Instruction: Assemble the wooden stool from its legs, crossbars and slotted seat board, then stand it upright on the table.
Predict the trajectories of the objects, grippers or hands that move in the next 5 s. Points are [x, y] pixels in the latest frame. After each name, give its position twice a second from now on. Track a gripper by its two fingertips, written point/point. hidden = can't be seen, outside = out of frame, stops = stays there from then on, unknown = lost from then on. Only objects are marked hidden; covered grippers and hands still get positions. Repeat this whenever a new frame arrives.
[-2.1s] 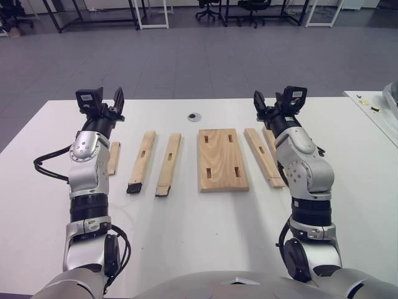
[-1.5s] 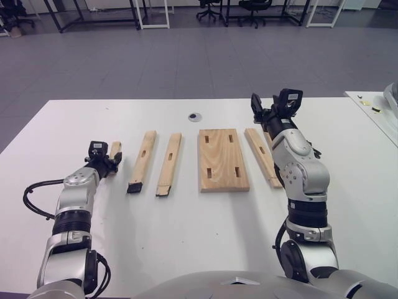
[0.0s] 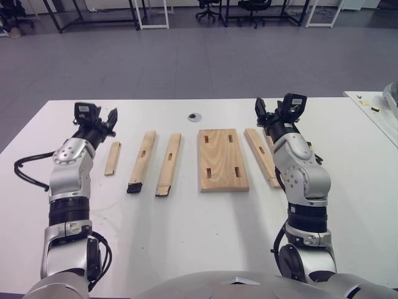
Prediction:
short wooden crossbar: [113, 158] hidden hidden hidden [113, 153] [114, 127] [115, 101] [147, 85] [210, 83] [212, 87] [214, 115]
left gripper: [98, 107]/[116, 109] [134, 95]/[150, 95] [123, 109]/[140, 109] [113, 123]/[130, 122] [105, 131]/[122, 130] [108, 114]/[121, 113] [110, 97]/[120, 97] [143, 86]/[152, 87] [204, 87]/[216, 88] [206, 90]/[217, 92] [213, 116]/[222, 121]
right gripper: [258, 97]/[279, 101] [256, 98]/[276, 100] [255, 98]/[276, 101] [255, 99]/[276, 102] [255, 100]/[275, 103] [256, 99]/[275, 103] [256, 99]/[275, 103] [245, 81]/[260, 84] [222, 48]/[228, 49] [214, 60]/[222, 60] [208, 78]/[213, 74]

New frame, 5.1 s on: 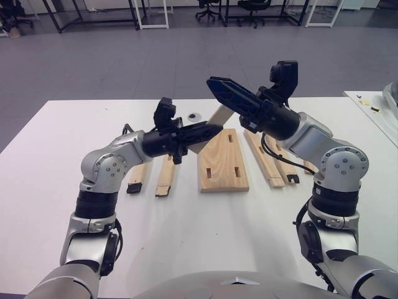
short wooden crossbar: [215, 122] [214, 107] [211, 103] [219, 107] [238, 118] [257, 130] [270, 136] stops
left gripper: [215, 123]/[223, 128] [211, 111]/[220, 115] [204, 113]/[212, 116] [185, 120]/[194, 121] [158, 120]/[172, 117] [131, 119]/[150, 114] [116, 118]/[137, 110] [118, 114]/[139, 108] stops
right gripper: [206, 82]/[211, 77] [211, 85]/[216, 82] [213, 87]/[218, 86] [221, 93]/[227, 93] [239, 106]/[246, 106] [258, 119]/[265, 118] [271, 126]/[278, 125] [275, 123]/[283, 123] [273, 122]/[281, 121] stops

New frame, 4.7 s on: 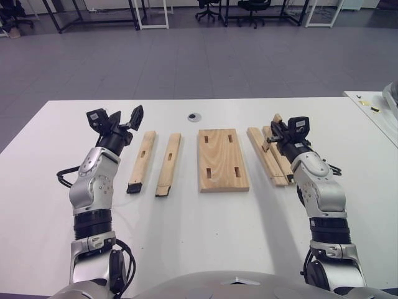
short wooden crossbar: [272, 133] [271, 134] [271, 135] [270, 136] [268, 137] [266, 137] [265, 138] [263, 138] [262, 139] [259, 100] [259, 82]
plain wooden stool leg: [267, 156] [266, 157] [266, 157] [265, 158] [263, 159] [262, 159] [261, 159] [259, 159] [257, 159] [233, 121] [223, 105]
left gripper: [120, 111]/[141, 105] [120, 112]/[141, 106] [120, 113]/[142, 107] [121, 113]/[142, 108] [121, 113]/[142, 107] [122, 113]/[143, 107] [124, 116]/[145, 110] [126, 119]/[147, 113] [129, 123]/[149, 116] [172, 101]/[182, 98] [193, 86]/[199, 86]
right gripper: [272, 122]/[280, 121] [271, 124]/[279, 123] [271, 125]/[278, 124] [270, 126]/[277, 126] [268, 128]/[276, 127] [257, 141]/[272, 140] [255, 152]/[271, 149] [256, 161]/[270, 156] [256, 169]/[270, 164] [235, 139]/[249, 135] [228, 129]/[240, 125]

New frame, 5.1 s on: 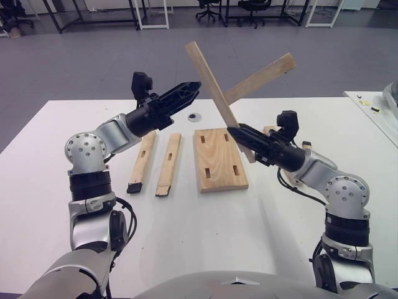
short wooden crossbar: [259, 79] [244, 96] [246, 99] [248, 102] [247, 105] [243, 109] [218, 100] [217, 114] [222, 131] [223, 140] [227, 147]
plain wooden stool leg: [221, 102] [210, 121] [211, 122] [212, 123] [211, 125] [208, 130] [190, 117] [184, 126] [189, 138] [192, 145] [196, 149]
left gripper: [196, 83]/[201, 83] [195, 86]/[203, 87] [196, 90]/[204, 91] [197, 94]/[205, 95] [197, 96]/[205, 97] [197, 98]/[205, 98] [181, 92]/[186, 96] [182, 102]/[186, 111] [190, 116]/[195, 129] [194, 124]/[198, 137] [200, 132]/[204, 146]
right gripper: [227, 128]/[239, 124] [219, 147]/[231, 140] [219, 148]/[231, 141] [220, 150]/[231, 143] [218, 152]/[229, 145] [215, 154]/[226, 148] [232, 137]/[238, 137] [255, 120]/[261, 120] [269, 102]/[276, 101] [272, 94]/[279, 94] [271, 92]/[278, 93]

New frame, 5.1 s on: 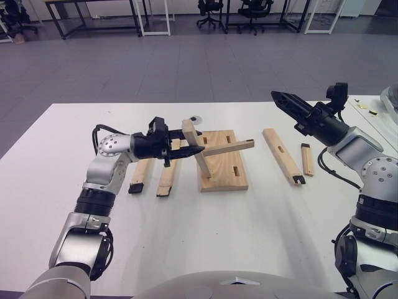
short wooden crossbar: [228, 148] [228, 146] [233, 153] [233, 154] [233, 154] [232, 154] [233, 154] [235, 154] stops
plain wooden stool leg: [197, 149] [198, 146] [201, 151] [200, 153] [200, 153] [200, 153] [201, 153] [203, 153] stops
wooden leg with black taped tip: [142, 161] [142, 161] [142, 161] [142, 161] [141, 162] [137, 163] [156, 142] [194, 107] [232, 71] [242, 75] [240, 79]
left gripper: [201, 133]/[205, 148] [203, 131]/[205, 145] [198, 160]/[202, 176] [173, 165]/[187, 179] [148, 149]/[168, 156] [133, 153]/[151, 158] [147, 144]/[163, 150] [179, 116]/[192, 125] [211, 89]/[221, 99] [219, 89]/[227, 99] [218, 90]/[226, 100]
right gripper: [271, 92]/[278, 93] [271, 92]/[278, 93] [272, 93]/[279, 93] [273, 95]/[279, 95] [272, 98]/[279, 99] [270, 100]/[277, 101] [269, 87]/[273, 90] [269, 63]/[269, 71] [269, 40]/[265, 51] [276, 31]/[270, 50] [272, 32]/[267, 45]

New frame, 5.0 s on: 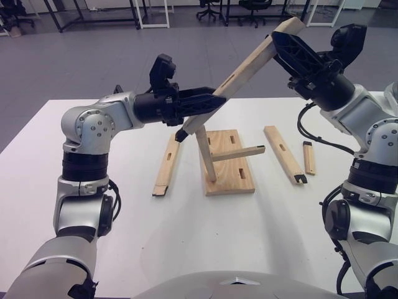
short wooden crossbar: [238, 153] [238, 153] [238, 153] [238, 153] [238, 153] [237, 153] [236, 153] [237, 150] [232, 151] [229, 149] [227, 154]
plain wooden stool leg: [205, 153] [205, 153] [205, 153] [205, 153] [205, 153] [205, 153] [203, 153] [205, 152] [200, 151] [197, 150] [194, 155]
wooden leg with black taped tip: [240, 79] [246, 44] [271, 80] [280, 125] [281, 145] [279, 147] [274, 144] [273, 141] [269, 140] [262, 139] [261, 143]
slotted wooden seat board: [226, 162] [226, 162] [226, 162] [226, 162] [226, 162] [225, 162] [223, 162] [224, 161] [220, 161] [219, 160] [216, 163]
left gripper: [218, 90]/[226, 100] [186, 71]/[194, 74] [170, 70]/[177, 73] [168, 76]/[173, 81] [168, 78]/[173, 85] [164, 77]/[169, 84] [165, 77]/[170, 87] [167, 87]/[173, 100] [167, 96]/[174, 108] [167, 100]/[177, 113] [167, 103]/[179, 114]
right gripper: [272, 32]/[267, 45] [293, 5]/[284, 7] [296, 55]/[300, 47] [291, 104]/[298, 92] [292, 125]/[292, 113] [292, 130]/[291, 116] [288, 128]/[287, 116] [286, 128]/[284, 114] [282, 128]/[279, 115] [274, 128]/[271, 112] [272, 133]/[269, 115]

